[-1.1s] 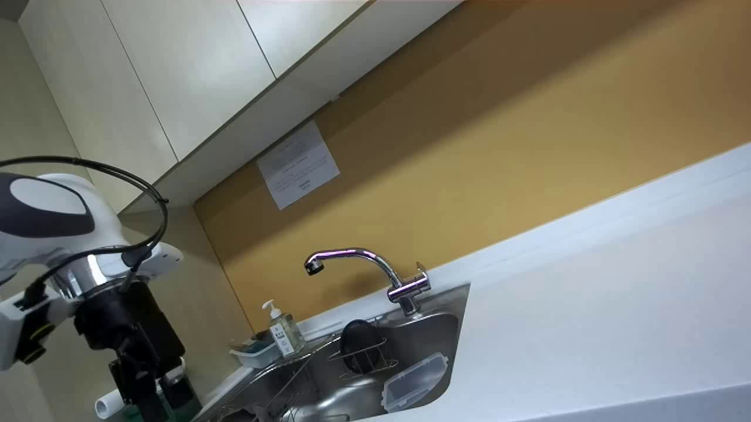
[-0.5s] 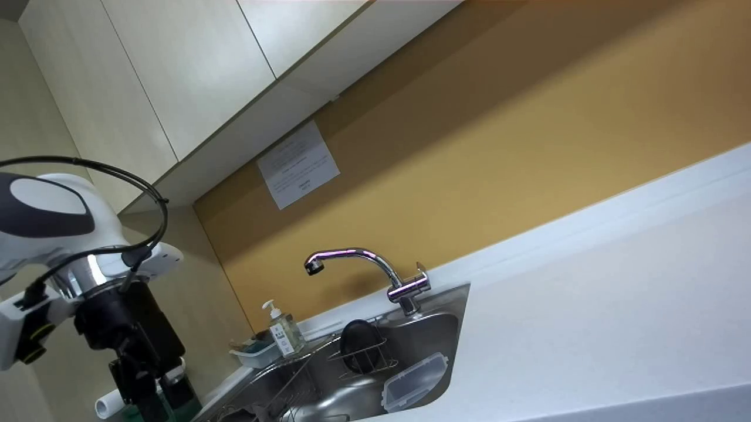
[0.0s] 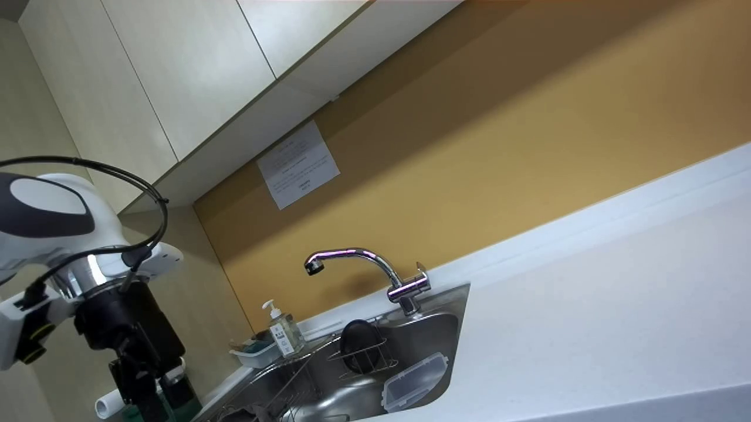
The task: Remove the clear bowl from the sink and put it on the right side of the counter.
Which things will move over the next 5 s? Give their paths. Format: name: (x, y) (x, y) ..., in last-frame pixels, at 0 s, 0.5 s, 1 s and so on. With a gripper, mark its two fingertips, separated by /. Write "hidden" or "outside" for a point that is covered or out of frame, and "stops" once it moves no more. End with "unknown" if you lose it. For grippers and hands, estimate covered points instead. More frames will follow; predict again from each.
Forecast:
gripper: (184, 402)/outside (210, 381)/(190, 401) (246, 342)/(230, 350) (250, 339)/(235, 346) (258, 358)/(251, 351) (300, 354)/(302, 338) (332, 347)/(340, 329) (353, 368)/(362, 347) (358, 373)/(368, 351) (392, 376)/(393, 357) (399, 378)/(395, 361)

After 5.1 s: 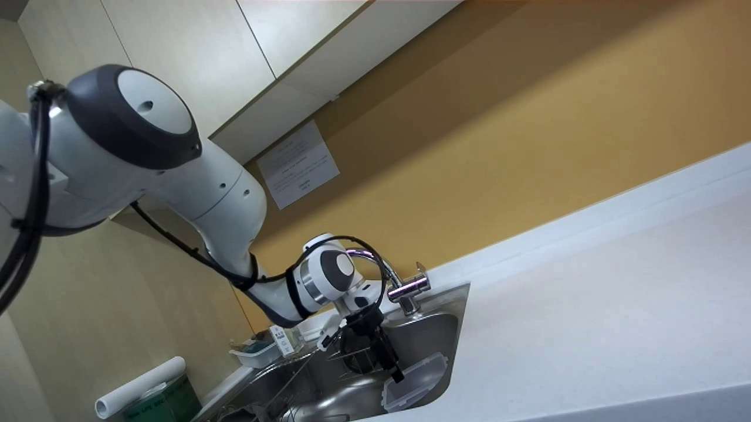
clear plastic container: (419, 388) (419, 388) (419, 388) (416, 385) (408, 378) (399, 370) (395, 357) (412, 332) (444, 326) (479, 325) (492, 324)
gripper: (401, 379)/(396, 362) (412, 391)/(406, 374) (417, 396)/(412, 384) (417, 395)/(416, 392) (412, 387)/(411, 386) (396, 372)/(395, 371) (388, 358)/(388, 356) (402, 335)/(402, 333) (424, 324)/(424, 322) (452, 334)/(453, 332) (459, 333)/(460, 331)

